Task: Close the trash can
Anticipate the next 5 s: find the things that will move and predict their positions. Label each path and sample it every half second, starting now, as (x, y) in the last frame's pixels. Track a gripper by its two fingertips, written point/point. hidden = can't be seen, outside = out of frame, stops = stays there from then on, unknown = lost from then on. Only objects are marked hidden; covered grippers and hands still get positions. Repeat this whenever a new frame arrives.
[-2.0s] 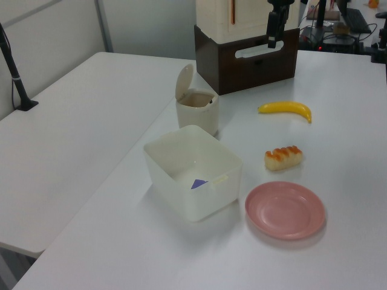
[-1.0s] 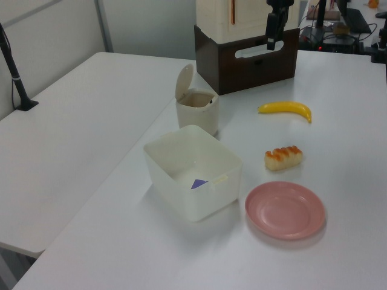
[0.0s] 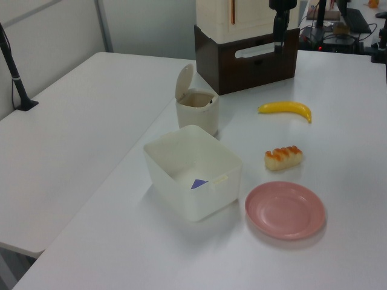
gripper: (282, 41)/(278, 53) (282, 41)/(277, 52) (280, 42)/(275, 53) (264, 65)/(262, 70) (238, 68)/(238, 68) (204, 60)/(204, 60) (191, 50)/(191, 50) (187, 59)/(187, 60) (186, 63)/(186, 63) (191, 74)/(191, 74) (207, 79)/(206, 79)

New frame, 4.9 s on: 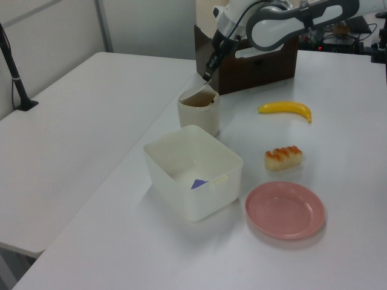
small cream lidded trash can: (199, 111) (199, 112) (199, 113) (198, 113) (196, 113) (192, 112) (191, 112) (190, 112) (190, 112) (190, 109) (188, 105)
gripper: (206, 79)/(205, 79) (212, 87)/(212, 87) (216, 95)/(216, 95) (216, 95)/(216, 95) (213, 95)/(213, 95) (209, 94)/(209, 94) (208, 94)/(208, 94) (208, 94)/(208, 94) (208, 94)/(208, 94) (208, 92)/(207, 95) (210, 39)/(200, 49)

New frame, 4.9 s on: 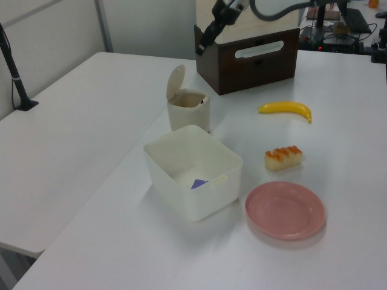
gripper: (207, 46)/(198, 55) (210, 45)/(200, 55) (204, 43)/(196, 51) (194, 50)/(189, 54) (187, 50)/(186, 51) (181, 53)/(181, 53) (180, 64)/(179, 65) (179, 68)/(178, 68) (182, 77)/(181, 78) (187, 85)/(187, 85) (195, 92)/(195, 92)

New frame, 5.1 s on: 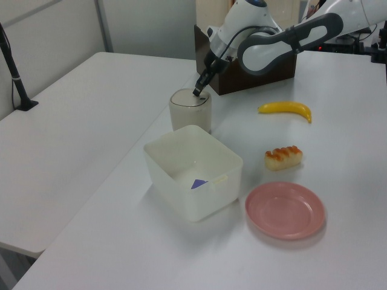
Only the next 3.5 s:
gripper: (196, 94)/(196, 94) (198, 95)/(197, 95) (198, 91)/(197, 92) (199, 73)/(194, 78) (215, 67)/(204, 77) (238, 61)/(228, 71) (260, 45)/(250, 55) (278, 36)/(268, 45)

